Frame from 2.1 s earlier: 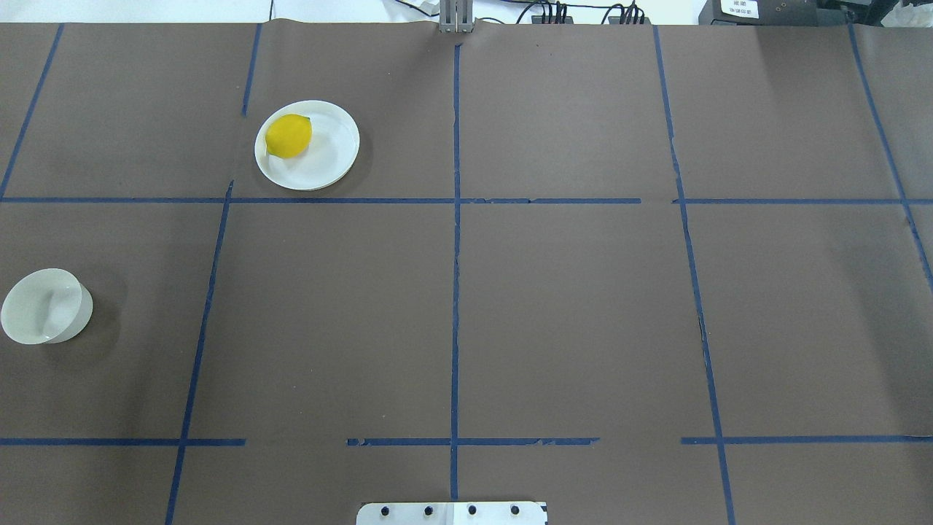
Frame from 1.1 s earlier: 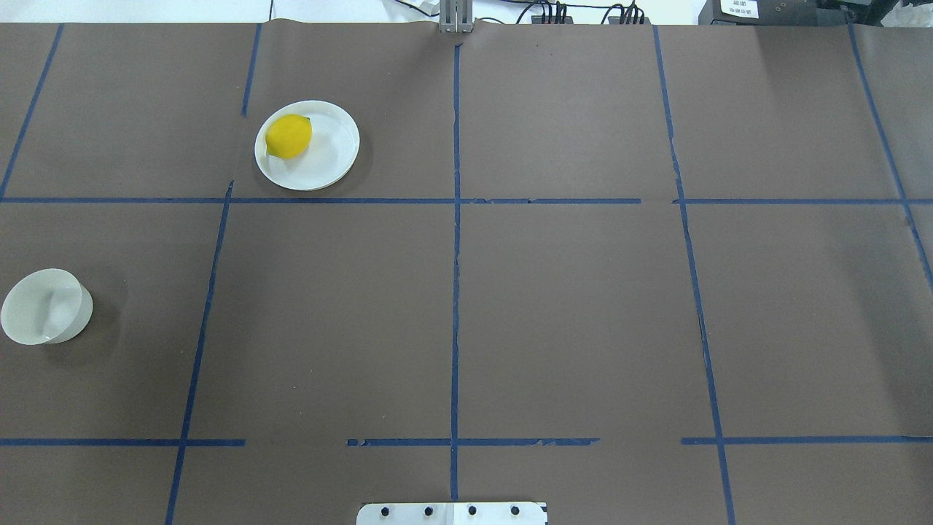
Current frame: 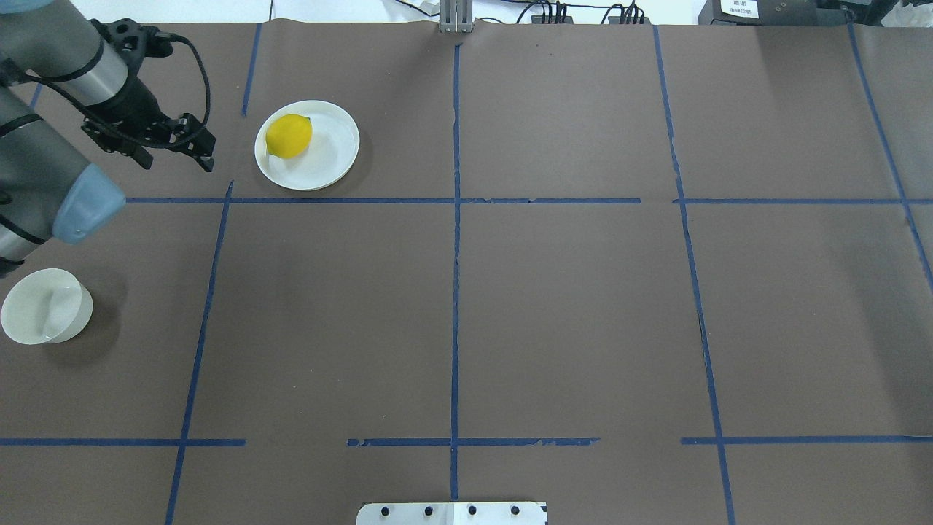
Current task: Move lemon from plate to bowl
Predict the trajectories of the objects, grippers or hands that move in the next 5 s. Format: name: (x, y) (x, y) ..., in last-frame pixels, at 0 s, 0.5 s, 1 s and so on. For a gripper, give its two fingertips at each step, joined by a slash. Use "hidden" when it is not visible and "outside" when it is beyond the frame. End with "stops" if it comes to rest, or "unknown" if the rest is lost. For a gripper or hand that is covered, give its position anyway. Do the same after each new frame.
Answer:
yellow lemon: (289, 136) (289, 136) (289, 136) (289, 136) (289, 136) (289, 136) (289, 137) (254, 118) (162, 159) (61, 227) (29, 264)
black robot gripper: (147, 165)/(208, 168) (218, 136)/(276, 139) (243, 130)/(298, 134) (260, 126)/(313, 133) (260, 130)/(311, 137) (262, 137)/(312, 144) (266, 137)/(311, 147) (231, 116)/(278, 125) (137, 157)/(189, 164) (34, 226)/(90, 231) (3, 266)/(58, 268)

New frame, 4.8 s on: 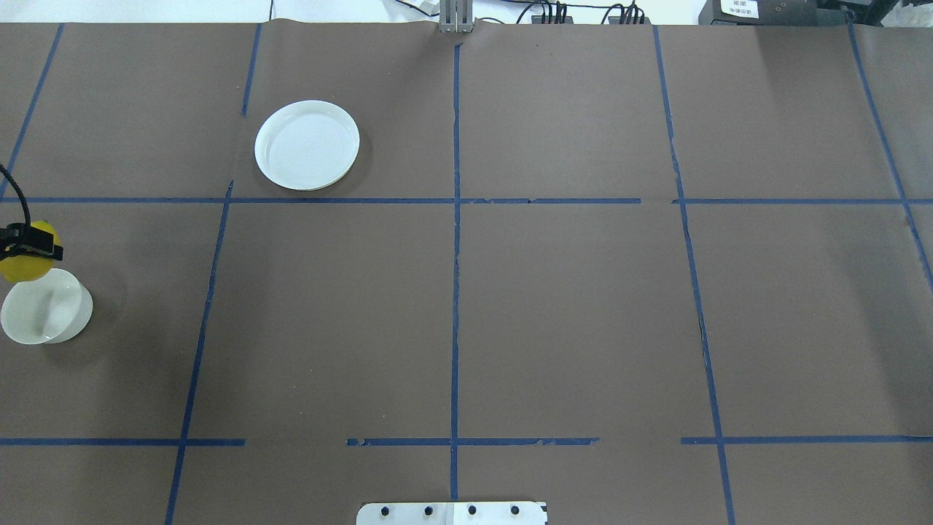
yellow lemon: (28, 254) (30, 280) (31, 294) (37, 299) (43, 299) stops
black robot gripper: (3, 255)/(57, 258) (4, 281)/(59, 283) (4, 295)/(59, 297) (5, 295)/(59, 297) (2, 275)/(47, 279) (0, 264)/(41, 270) outside outside outside outside outside

